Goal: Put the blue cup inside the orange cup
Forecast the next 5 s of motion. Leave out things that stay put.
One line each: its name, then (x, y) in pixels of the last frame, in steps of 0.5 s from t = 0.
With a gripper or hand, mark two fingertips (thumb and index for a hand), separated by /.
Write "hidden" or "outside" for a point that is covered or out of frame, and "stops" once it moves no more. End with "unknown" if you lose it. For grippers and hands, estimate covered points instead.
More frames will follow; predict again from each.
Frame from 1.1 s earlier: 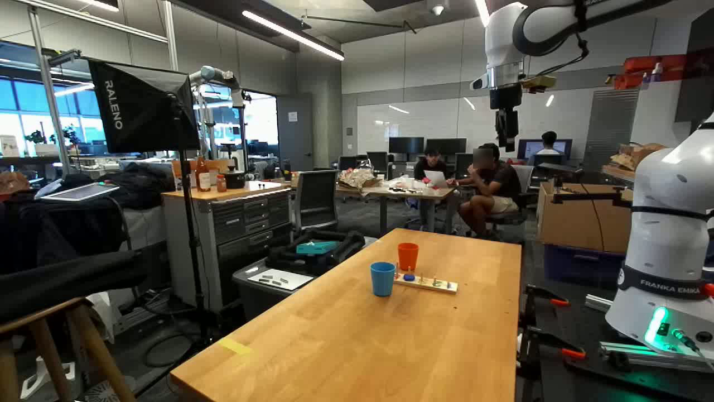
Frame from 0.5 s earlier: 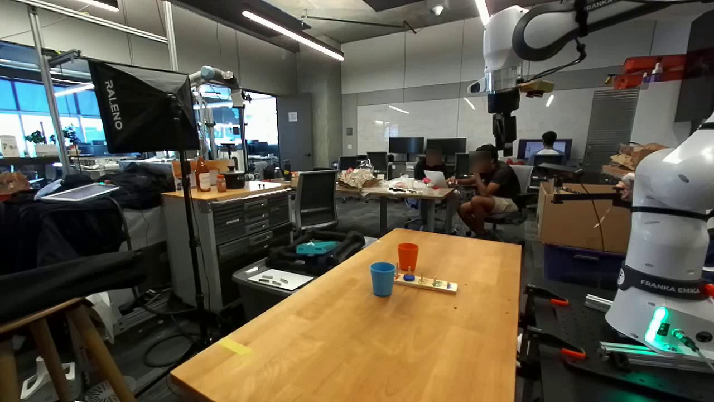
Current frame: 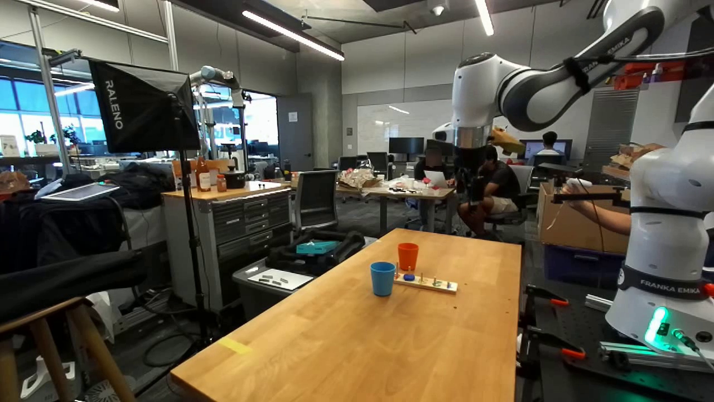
blue plastic cup: (383, 279) (383, 279) (383, 279) (383, 279) (383, 279) (383, 279) (383, 278) (385, 277) (389, 267) (395, 244) (402, 227)
human hand: (571, 185)/(563, 190) (547, 190)/(539, 195) (536, 193)/(529, 199) (532, 192)/(525, 199) (534, 199)/(526, 206) (534, 203)/(526, 209) (536, 203)/(527, 209) (538, 203)/(529, 210) (544, 201)/(536, 209) (560, 199)/(551, 206) (568, 199)/(559, 206)
gripper: (460, 193)/(471, 210) (429, 226)/(437, 247) (401, 250)/(405, 269) (383, 266)/(384, 285) (383, 258)/(382, 277) (391, 269)/(391, 288) (389, 275)/(389, 290) (387, 278)/(387, 282) (388, 276)/(388, 277) (385, 249)/(385, 250) (403, 228)/(403, 229)

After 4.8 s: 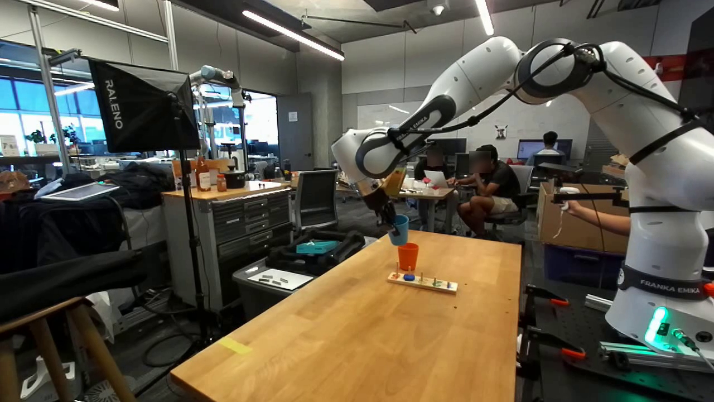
blue plastic cup: (398, 230) (409, 223) (407, 223) (406, 225) (405, 231) (405, 241) (407, 250) stops
human hand: (569, 198)/(560, 204) (566, 202)/(558, 209) (562, 204)/(554, 211) (559, 206)/(551, 213) (558, 208)/(549, 215) (558, 208)/(549, 216) (565, 200)/(556, 207) (576, 189)/(568, 195) (587, 187)/(579, 193) (594, 192)/(586, 201) (597, 190)/(588, 200)
gripper: (397, 234)/(397, 235) (408, 226)/(408, 227) (407, 225)/(407, 226) (404, 228)/(404, 229) (403, 234)/(403, 235) (405, 236)/(404, 237) (405, 230)/(401, 240) (388, 215)/(386, 229) (373, 193)/(370, 206) (396, 194)/(392, 204) (406, 192)/(401, 199)

